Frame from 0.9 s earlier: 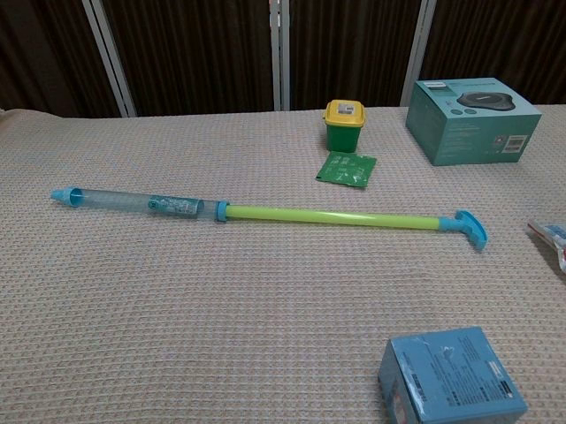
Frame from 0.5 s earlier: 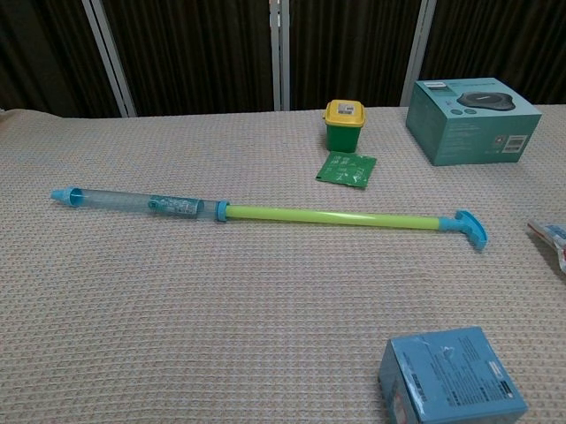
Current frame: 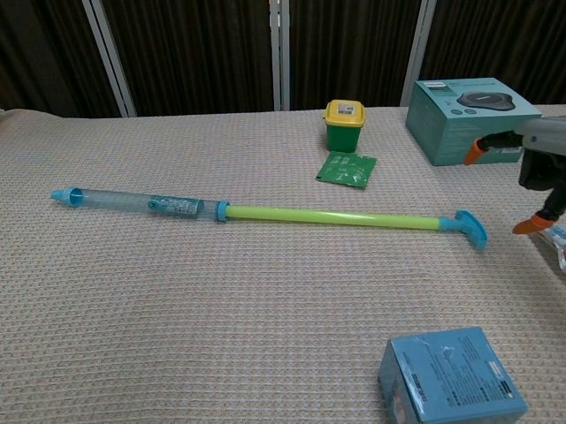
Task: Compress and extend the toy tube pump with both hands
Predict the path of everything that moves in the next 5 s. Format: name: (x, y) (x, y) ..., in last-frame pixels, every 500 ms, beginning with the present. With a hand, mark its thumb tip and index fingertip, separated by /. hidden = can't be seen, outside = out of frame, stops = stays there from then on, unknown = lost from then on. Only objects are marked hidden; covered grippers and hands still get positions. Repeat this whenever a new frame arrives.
blue and green toy tube pump: (265, 213) (265, 213) (265, 213) (265, 213) (265, 214) (269, 216) (279, 216) (285, 214) (288, 212) (285, 199) (284, 192)
left robot hand: outside outside outside outside outside (4, 205)/(45, 104) (76, 220)/(106, 165) (108, 225)/(129, 192) (122, 222)/(134, 201) (139, 208)/(148, 191) (179, 201)/(186, 182)
right robot hand: (514, 231)/(466, 163) (445, 225)/(423, 191) (437, 226)/(424, 206) (445, 229)/(436, 213) (448, 230)/(443, 217) (454, 229)/(450, 217) (465, 224)/(463, 213) (472, 220)/(469, 209) (476, 216)/(472, 204) (459, 205)/(455, 192) (420, 199)/(416, 187)

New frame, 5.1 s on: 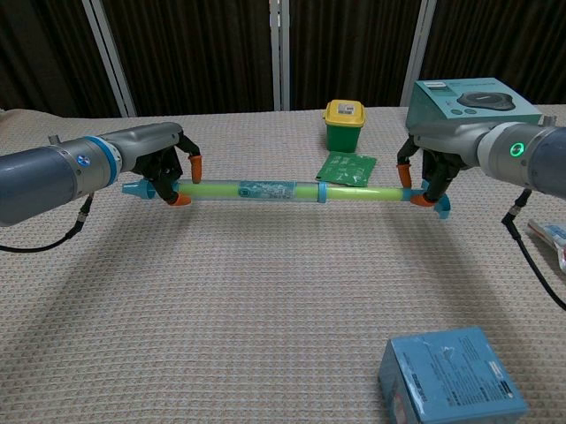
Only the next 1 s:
blue and green toy tube pump: (285, 192) (284, 195) (294, 216)
left robot hand: (189, 201)/(196, 182) (206, 205)/(213, 186) (162, 188)/(180, 104)
right robot hand: (411, 199)/(408, 187) (395, 202)/(390, 190) (454, 194)/(412, 113)

